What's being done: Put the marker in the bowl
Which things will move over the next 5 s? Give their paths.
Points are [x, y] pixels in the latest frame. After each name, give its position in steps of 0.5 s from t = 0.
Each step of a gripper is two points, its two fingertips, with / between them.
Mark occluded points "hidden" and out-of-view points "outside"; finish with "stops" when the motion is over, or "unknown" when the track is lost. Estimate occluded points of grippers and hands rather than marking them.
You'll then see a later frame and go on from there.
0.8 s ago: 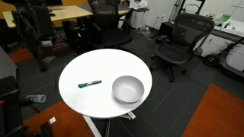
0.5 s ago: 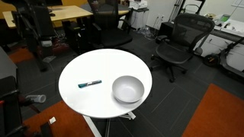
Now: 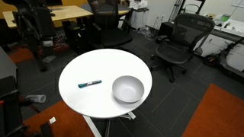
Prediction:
gripper: [50, 55]/[36, 51] [59, 57]/[49, 51] [65, 62]/[63, 54] [72, 70]/[71, 60] [82, 77]/[80, 67] [86, 79]/[83, 69] [89, 80]/[85, 71] [90, 82]/[86, 73] [92, 84]/[89, 74] [93, 86]/[90, 76] [93, 85]/[92, 80]

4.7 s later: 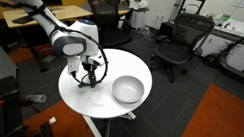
teal marker: [90, 84] [92, 82] [94, 80] [96, 78] [102, 73] [108, 71] [116, 72] [124, 75] [128, 78] [129, 83] [128, 89]
gripper: [93, 87]/[91, 77] [94, 84]/[92, 80] [94, 82]/[94, 80] [101, 79]/[100, 77] [106, 73]/[105, 71] [113, 71]/[111, 69] [122, 71]/[120, 69] [129, 74]/[127, 73] [134, 78]/[132, 76] [133, 81]/[131, 79] [136, 84]/[128, 77]

